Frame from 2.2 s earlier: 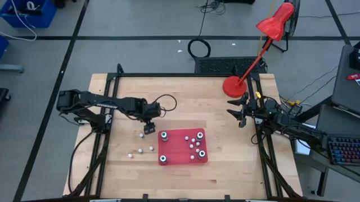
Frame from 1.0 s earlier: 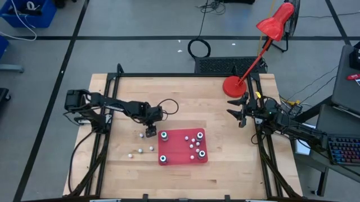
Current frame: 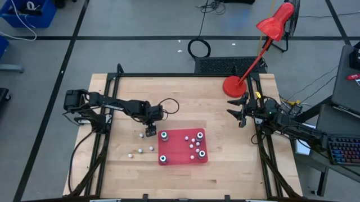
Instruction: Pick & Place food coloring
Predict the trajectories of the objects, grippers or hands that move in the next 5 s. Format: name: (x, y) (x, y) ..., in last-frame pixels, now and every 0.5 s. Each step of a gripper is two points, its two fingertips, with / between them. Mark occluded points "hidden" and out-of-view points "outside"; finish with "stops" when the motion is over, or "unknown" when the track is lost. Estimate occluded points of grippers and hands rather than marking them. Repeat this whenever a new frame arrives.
small teal food coloring bottle: hidden hidden hidden (224, 139) (226, 149) (228, 163) (228, 169) (228, 172) (228, 175) stops
robot's left gripper: (153, 120)/(155, 128) (153, 121)/(154, 127) (153, 123)/(154, 124) (158, 124)/(159, 124) (144, 130)/(144, 132) (140, 129)/(142, 138) (141, 132)/(143, 139) (141, 132)/(143, 138) (142, 134)/(142, 136) (149, 129)/(149, 131) (170, 134)/(169, 137)

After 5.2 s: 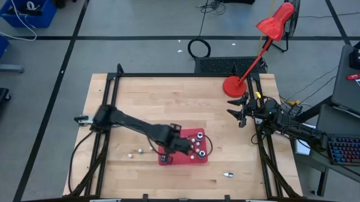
robot's left gripper: (175, 142)/(174, 145) (176, 144)/(175, 147) (180, 146)/(179, 148) (181, 144)/(179, 150) (174, 132)/(173, 139) (150, 132)/(151, 138) (153, 143)/(153, 150) (153, 146)/(153, 153) (153, 146)/(153, 152) (153, 146)/(153, 151) (151, 145)/(150, 147)

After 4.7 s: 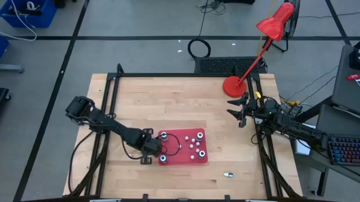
robot's left gripper: (153, 147)/(153, 150) (152, 140)/(152, 142) (170, 137)/(170, 140) (175, 147)/(174, 149) (175, 150)/(174, 152) (175, 152)/(173, 155) (177, 149)/(174, 155) (171, 139)/(169, 146) (147, 141)/(148, 147) (142, 147)/(142, 153) (143, 149)/(143, 155)

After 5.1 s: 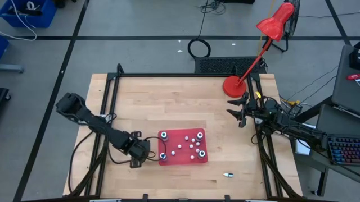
small white-capped bottle: (179, 146) (179, 146) (179, 146) (179, 146) (179, 146) hidden hidden hidden hidden hidden (188, 144)
robot's left gripper: (143, 149)/(143, 156) (142, 149)/(142, 155) (141, 148)/(141, 154) (142, 149)/(141, 152) (151, 137)/(150, 140) (179, 130)/(178, 132) (177, 141)/(176, 143) (177, 143)/(175, 145) (179, 141)/(176, 147) (181, 129)/(178, 137) (155, 135)/(155, 144)

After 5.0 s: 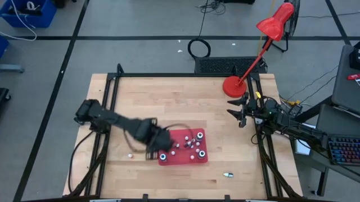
robot's left gripper: (155, 135)/(155, 144) (135, 149)/(137, 156) (130, 152)/(133, 158) (131, 151)/(133, 157) (126, 149)/(129, 154) (123, 151)/(126, 157) (123, 151)/(126, 156) (128, 152)/(129, 154) (149, 137)/(150, 139) (169, 141)/(168, 144) (172, 146)/(171, 148)

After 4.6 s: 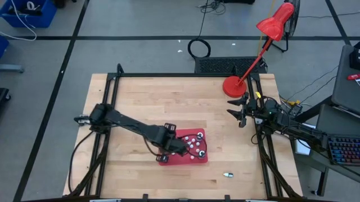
large blue food coloring bottle: (163, 158) (163, 158) (164, 159) (167, 162) stops
small white-capped bottle: (173, 153) hidden hidden (175, 161) stops
robot's left gripper: (169, 142)/(169, 144) (172, 146)/(171, 148) (172, 149)/(171, 151) (173, 145)/(171, 153) (177, 138)/(176, 146) (173, 136)/(170, 146) (153, 127)/(151, 135) (143, 120)/(141, 129) (140, 118)/(139, 126) stops
robot's right gripper: (226, 110)/(227, 102) (226, 110)/(227, 102) (226, 109)/(227, 102) (226, 109)/(227, 102) (226, 109)/(227, 102) (226, 109)/(228, 102) (227, 106)/(230, 98) (228, 104)/(231, 96) (236, 119)/(232, 113) (236, 112)/(232, 106) (219, 136)/(214, 129)

